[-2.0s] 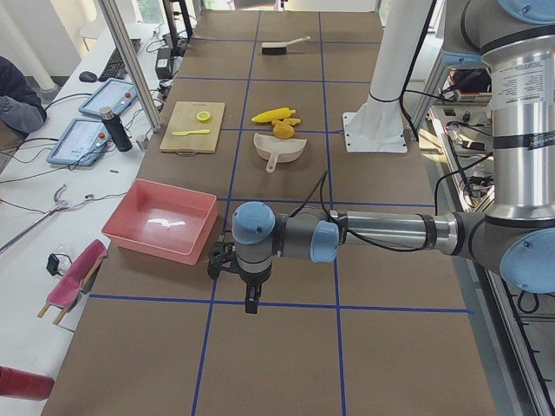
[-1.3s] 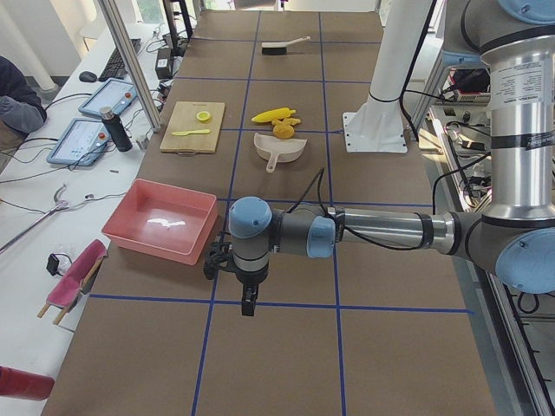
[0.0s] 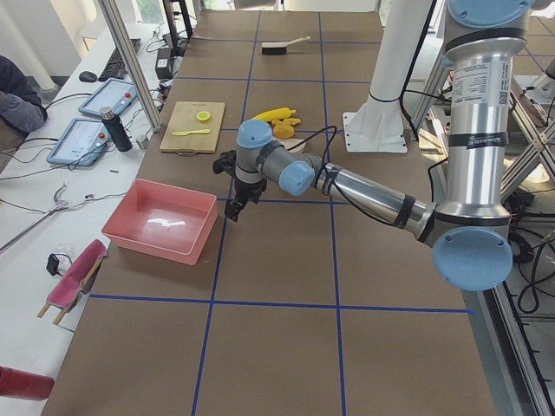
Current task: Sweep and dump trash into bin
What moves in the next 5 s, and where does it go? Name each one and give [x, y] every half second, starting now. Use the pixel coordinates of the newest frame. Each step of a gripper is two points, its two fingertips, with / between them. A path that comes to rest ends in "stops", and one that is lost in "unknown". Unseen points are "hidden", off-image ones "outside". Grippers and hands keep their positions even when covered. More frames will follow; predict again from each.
hand brush with black bristles: [281, 47] [281, 47] [281, 47] [281, 47] [281, 47] [281, 47] [281, 47] [278, 45] [265, 47] [249, 50] [256, 62]
robot's left gripper: [235, 220]/[254, 204] [241, 184]/[264, 177] [244, 175]/[268, 174] [259, 172]/[282, 172] [258, 169]/[281, 170] [255, 163]/[278, 165] [259, 164]/[281, 166] [260, 167]/[281, 169] [261, 166]/[282, 168] [265, 162]/[285, 162] [266, 163]/[287, 164]
robot's right gripper: [284, 10]/[289, 5] [282, 15]/[286, 10] [283, 27]/[286, 23] [290, 42]/[292, 37] [299, 48]/[299, 42] [302, 52]/[301, 44] [301, 52]/[301, 49] [299, 52]/[299, 50] [289, 48]/[289, 46] [272, 51]/[272, 49] [273, 64]/[272, 61]

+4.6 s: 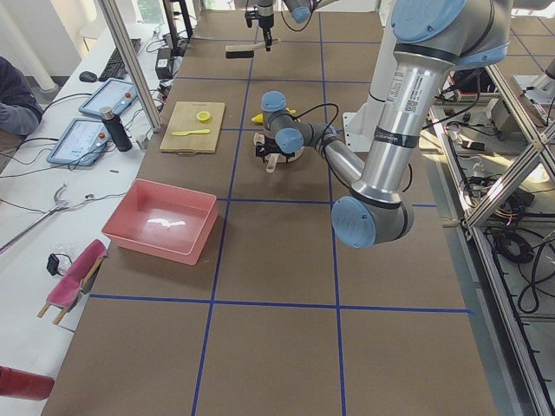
hand brush with black bristles: [246, 50] [259, 64] [271, 79] [280, 90] [286, 99] [288, 107] [289, 113] [291, 119] [293, 125] [293, 128] [293, 130]
yellow corn cob: [272, 114] [272, 114] [272, 114] [272, 114] [272, 114] [272, 116] [272, 120] [272, 126] [271, 132] [271, 136] [270, 140]
tan ginger root: hidden hidden hidden [287, 122] [287, 122] [288, 126] [287, 131] [286, 136] [285, 141] [281, 145] [276, 150]
robot's right gripper: [271, 54]/[270, 51] [275, 67]/[274, 64] [290, 80]/[289, 77] [310, 94]/[310, 91] [313, 101]/[312, 98] [308, 110]/[308, 107] [310, 118]/[310, 115] [311, 123]/[311, 120] [312, 130]/[312, 128] [312, 136]/[312, 135] [313, 139]/[313, 138]

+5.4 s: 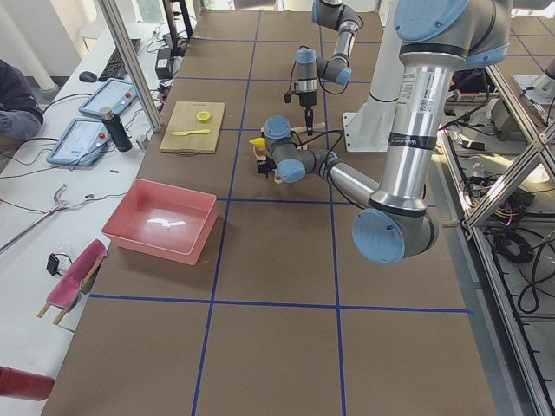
hand brush with black bristles: [293, 132] [290, 124] [286, 116] [283, 108] [271, 100] [259, 101] [250, 109] [243, 116] [254, 124] [265, 132] [272, 136]
beige dustpan: [277, 159] [275, 158] [272, 157] [270, 157] [269, 158] [267, 159] [265, 159] stops
yellow corn cob: [270, 143] [260, 139] [250, 136] [241, 132] [240, 132] [240, 132] [240, 132] [239, 133] [244, 139] [250, 146] [253, 150]
tan ginger root: [272, 153] [269, 153] [265, 152] [261, 152] [260, 153] [258, 155] [256, 155] stops
robot's left gripper: [269, 175]/[283, 174] [276, 175]/[277, 175] [277, 174]/[278, 174] [277, 171]/[278, 171] [276, 172]/[277, 172] [275, 173]/[276, 173] stops
robot's right gripper: [311, 137]/[311, 136] [309, 136]/[310, 135] [310, 133]/[310, 131] [308, 114]/[309, 112] [295, 99]/[295, 96] [284, 102]/[283, 99] [274, 110]/[272, 107] [268, 117]/[267, 113] [280, 129]/[278, 125] [291, 135]/[289, 132] [298, 140]/[296, 137]

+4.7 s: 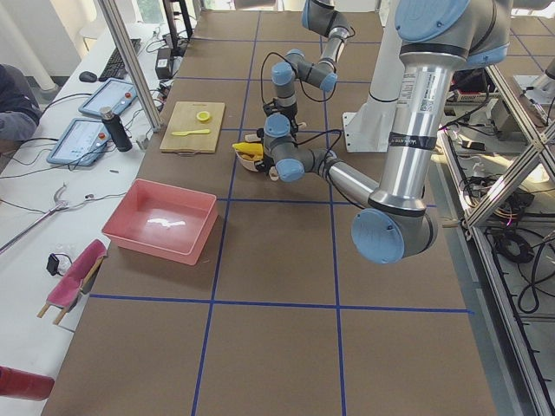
hand brush with black bristles: [271, 135] [274, 137] [277, 132] [281, 126] [283, 119] [282, 98] [281, 77] [276, 60] [267, 44] [259, 31] [257, 34]
beige dustpan: [262, 159] [262, 159] [262, 157] [262, 153] [260, 150] [252, 148] [243, 146] [225, 171] [202, 217] [178, 258] [157, 249]
yellow corn cob: [252, 149] [253, 151] [254, 147] [254, 143] [254, 137] [245, 133] [236, 130] [216, 155] [187, 200] [160, 241] [145, 231]
brown potato: hidden hidden hidden hidden hidden hidden [244, 140] [232, 163] [211, 204] [190, 241] [166, 235]
tan ginger root: [254, 158] [254, 158] [254, 155] [254, 152] [253, 147] [245, 145] [237, 143] [220, 169] [196, 214] [173, 256] [150, 244]
robot's left gripper: [271, 173]/[271, 173] [271, 174]/[272, 174] [271, 173]/[272, 173] [272, 167]/[272, 167] [272, 163]/[272, 163] [271, 155]/[272, 155] [265, 153]/[266, 153] [245, 178]/[246, 177] [228, 232]/[228, 231] [216, 256]/[217, 256] [189, 246]/[189, 246]
robot's right gripper: [295, 138]/[293, 135] [299, 141]/[297, 138] [302, 138]/[300, 135] [306, 128]/[304, 125] [308, 122]/[306, 119] [313, 110]/[311, 107] [311, 83]/[309, 80] [307, 58]/[305, 55] [295, 40]/[294, 38] [285, 35]/[284, 32] [280, 39]/[279, 37]

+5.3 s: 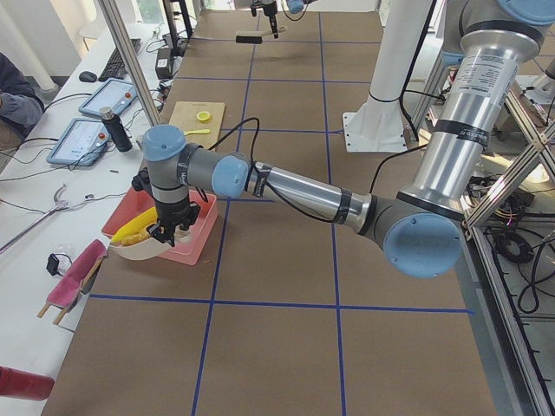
hand brush with black bristles: [256, 36] [261, 41] [266, 45] [271, 53] [275, 58] stops
beige dustpan: [145, 244] [140, 236] [138, 227] [176, 179] [216, 145] [258, 134] [273, 136] [276, 145] [277, 149] stops
brown potato: [152, 231] hidden hidden hidden [163, 211] stops
tan ginger root: [137, 237] [146, 238] [155, 238] stops
robot's left gripper: [178, 241]/[179, 241] [170, 240]/[171, 239] [163, 227]/[164, 227] [181, 196]/[182, 196] [237, 154]/[237, 154] [270, 147]/[271, 147] [272, 150]/[277, 150] [255, 144]/[277, 146] [236, 182]/[260, 180] [245, 243]/[256, 221] [267, 289]/[266, 260]
robot's right gripper: [279, 43]/[279, 41] [283, 45]/[283, 43] [288, 50]/[288, 48] [294, 57]/[294, 55] [298, 61]/[298, 59] [299, 63]/[299, 58] [297, 61]/[297, 54] [273, 40]/[273, 33] [262, 18]/[263, 10] stops

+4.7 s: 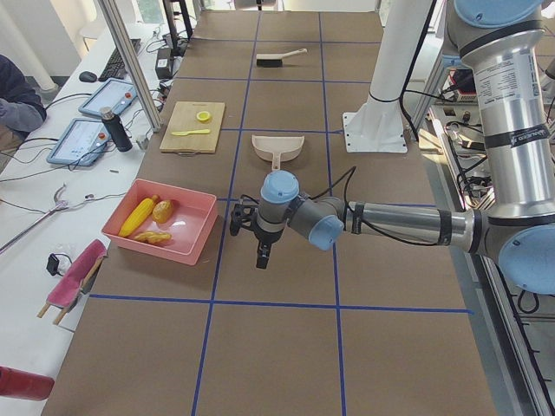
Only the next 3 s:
robot's left gripper: [259, 265]/[264, 239] [260, 302]/[256, 273] [248, 307]/[246, 277] [243, 311]/[244, 281] [237, 313]/[242, 284] [239, 314]/[242, 285] [241, 316]/[245, 286]

